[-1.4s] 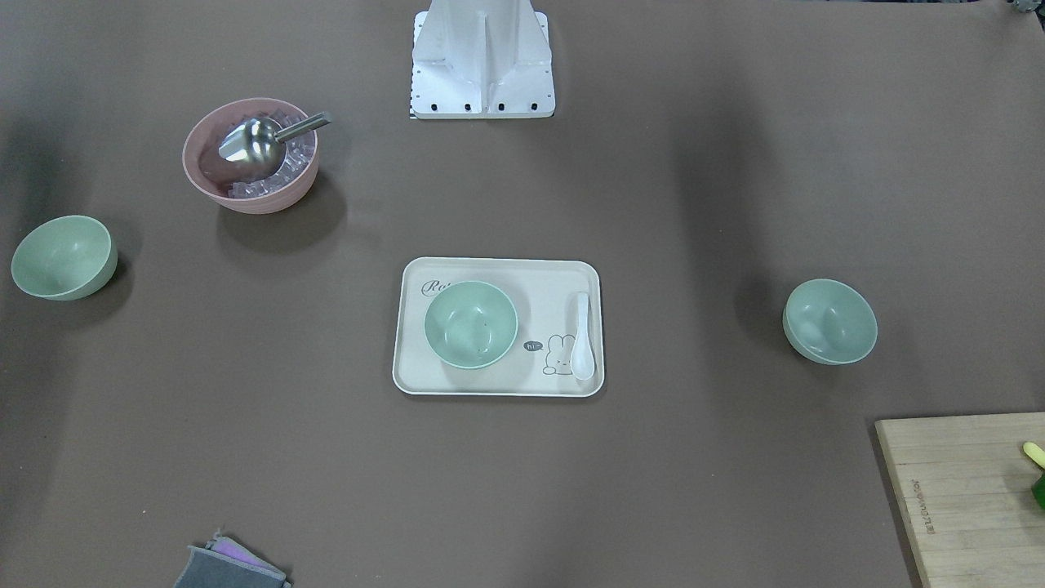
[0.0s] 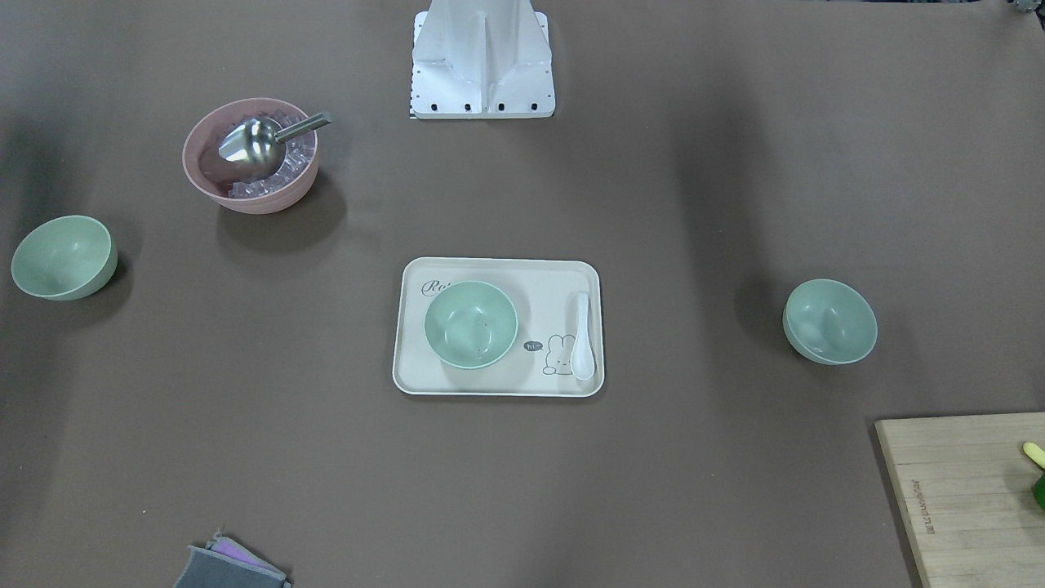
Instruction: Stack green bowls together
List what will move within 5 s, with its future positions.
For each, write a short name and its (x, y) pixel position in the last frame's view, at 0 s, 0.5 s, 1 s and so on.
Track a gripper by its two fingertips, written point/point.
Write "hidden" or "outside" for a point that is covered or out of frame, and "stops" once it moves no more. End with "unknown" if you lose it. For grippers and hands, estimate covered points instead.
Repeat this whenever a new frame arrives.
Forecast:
robot's left gripper: outside outside outside outside outside outside outside outside outside/(1043, 160) outside/(1041, 162) outside/(1026, 164)
robot's right gripper: outside outside outside outside outside outside outside outside (28, 274)/outside (38, 275)/outside (23, 281)/(14, 282)

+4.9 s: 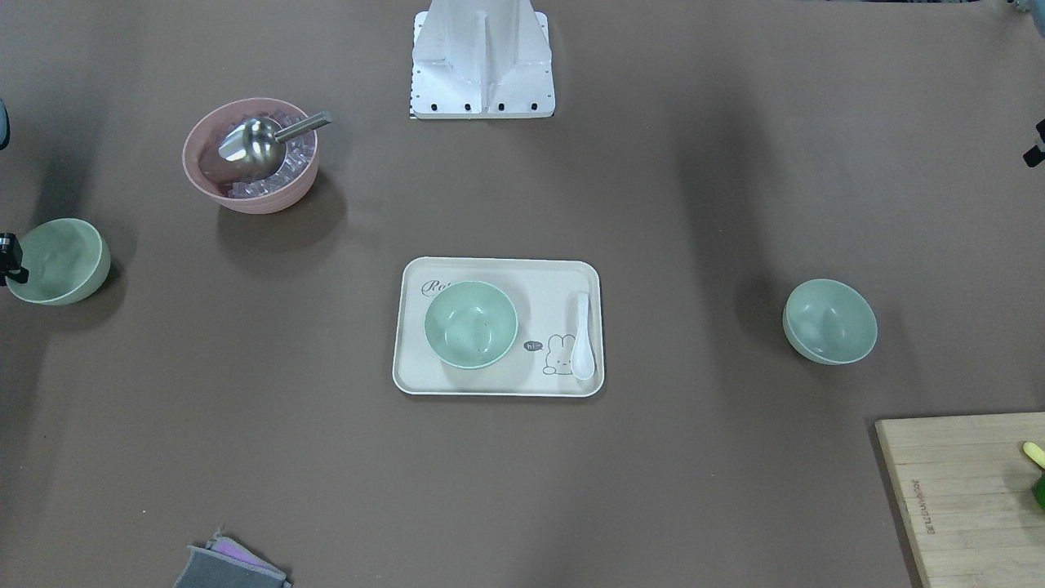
green bowl: (57, 261) (166, 278) (275, 295) (377, 311) (427, 312) (472, 314) stops
green bowl: (829, 322) (829, 322) (829, 322) (829, 322) (829, 322) (829, 322) (829, 322) (829, 322) (829, 322) (786, 314) (667, 291)
robot's left gripper: outside/(1030, 164) outside/(1004, 157) outside/(1000, 154) outside/(1002, 158) outside/(1001, 159) outside/(1001, 163) (1020, 202)/(970, 195) (919, 273)/(864, 276) (877, 305)/(830, 307) (843, 309)/(832, 309) (771, 304)/(768, 305)
robot's right gripper: (28, 280)/(7, 283) (34, 289)/(31, 290) (156, 325)/(154, 325) (353, 312)/(350, 312) (421, 303)/(418, 303) (433, 313)/(428, 312) (429, 315)/(381, 310) (252, 316)/(198, 313) (194, 319)/(140, 319) stops

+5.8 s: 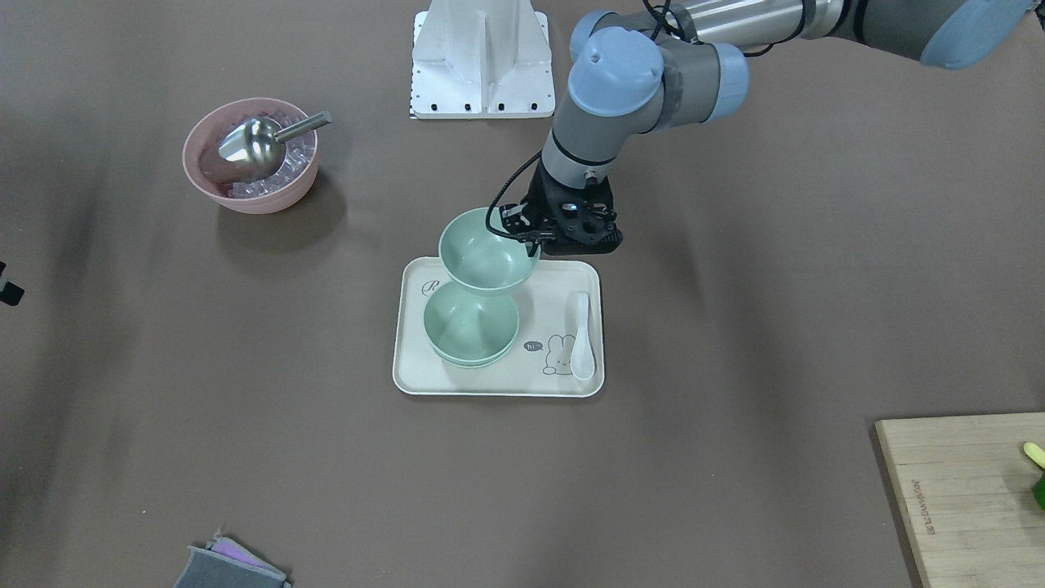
green bowl: (488, 252) (471, 269) (461, 286) (468, 306) (472, 315) stops
robot's left gripper: (535, 251)/(532, 251) (503, 263)/(500, 263) (508, 287)/(505, 287) (510, 297)/(507, 296) (536, 321)/(499, 320) (644, 311)/(587, 311) (854, 258)/(793, 248) (1039, 230)/(974, 211) outside/(993, 184) outside/(995, 175) outside/(1026, 160)
robot's right gripper: (18, 301)/outside outside outside outside outside outside outside outside outside outside outside

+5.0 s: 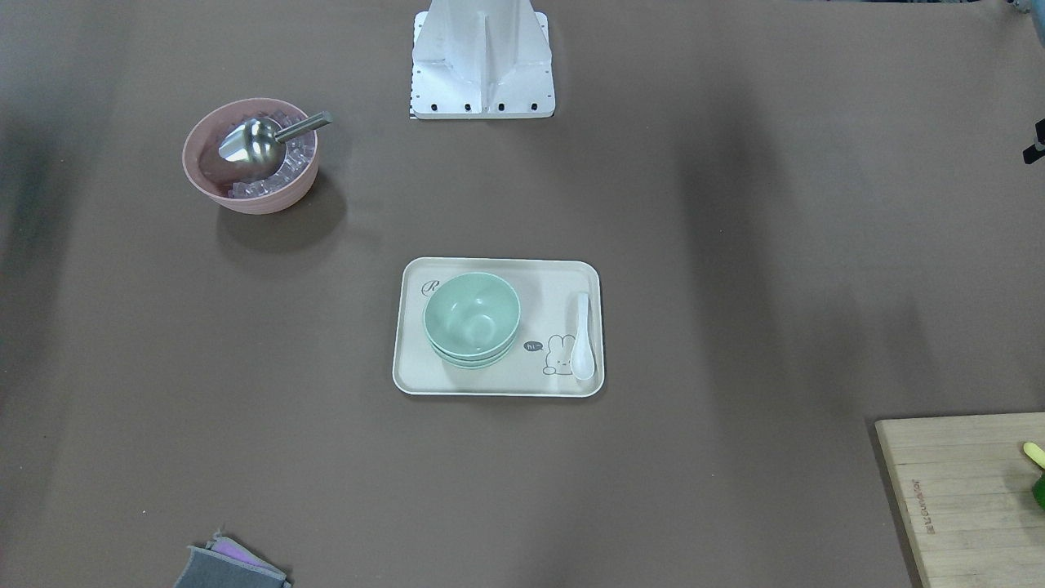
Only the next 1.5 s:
robot's left gripper: outside/(1028, 159) outside outside outside

